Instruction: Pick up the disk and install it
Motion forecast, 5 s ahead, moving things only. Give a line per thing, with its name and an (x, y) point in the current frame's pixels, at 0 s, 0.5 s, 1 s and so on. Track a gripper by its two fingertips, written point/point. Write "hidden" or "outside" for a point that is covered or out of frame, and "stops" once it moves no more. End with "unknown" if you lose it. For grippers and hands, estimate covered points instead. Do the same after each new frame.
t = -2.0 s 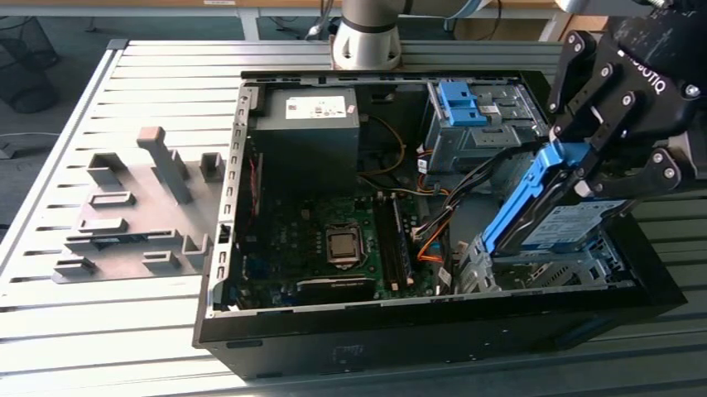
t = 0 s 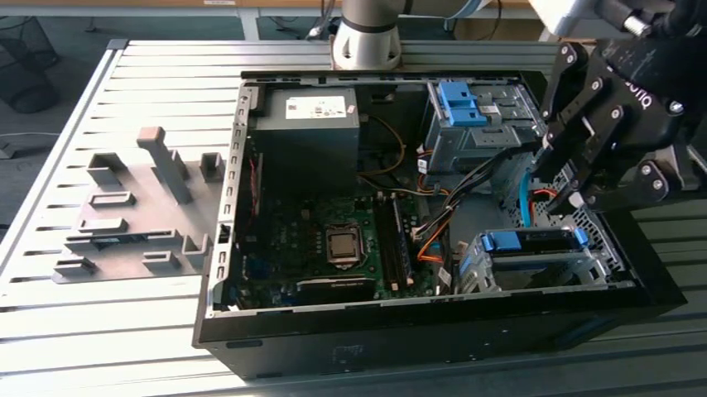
gripper: (546, 173)/(562, 205) (543, 184)/(554, 207) (543, 199)/(545, 205) (540, 207)/(540, 208) (538, 209)/(538, 210) (537, 210)/(537, 211) (533, 215)/(533, 216) stops

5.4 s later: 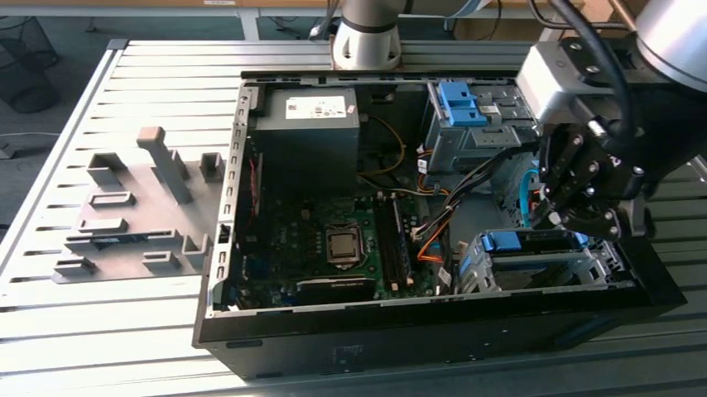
gripper: (546, 220)/(546, 220) (561, 219)/(561, 219) (563, 219)/(564, 219) (564, 219)/(564, 219) (565, 219)/(565, 219) (570, 214)/(570, 215) (571, 206)/(571, 207) (568, 196)/(571, 202) (566, 192)/(571, 203) stops

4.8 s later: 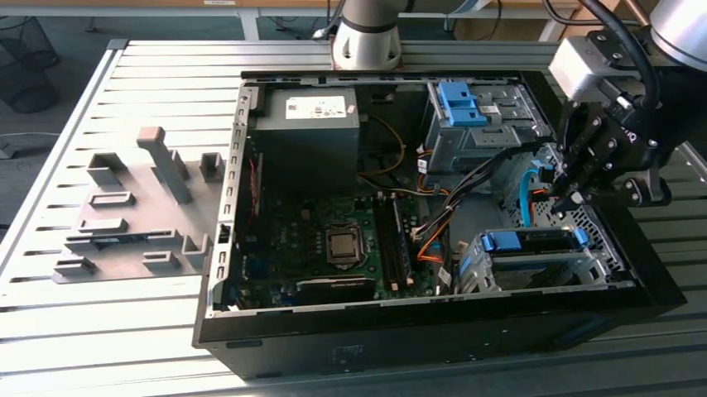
gripper: (561, 193)/(567, 203) (561, 199)/(567, 210) (561, 201)/(565, 209) (556, 203)/(559, 208) (549, 207)/(551, 211) (551, 211)/(553, 215) (548, 217)/(550, 222) stops

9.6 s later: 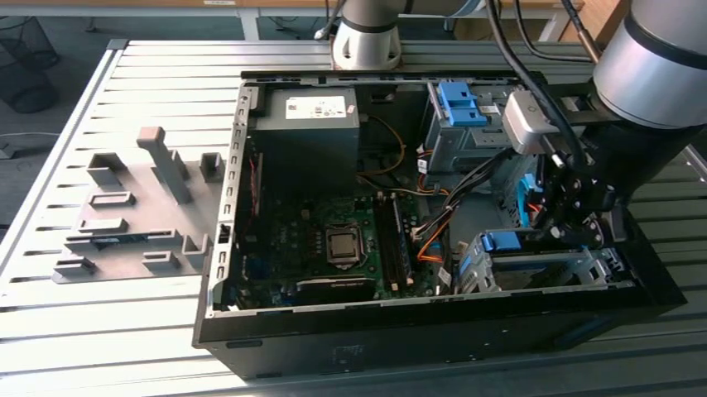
gripper: (548, 227)/(550, 233) (550, 220)/(555, 231) (553, 216)/(559, 227) (555, 219)/(557, 224) (556, 221)/(556, 221) (556, 221)/(556, 221) (556, 220)/(556, 221) (554, 221)/(555, 221) (549, 220)/(549, 221) (557, 211)/(557, 212) (553, 207)/(554, 208)

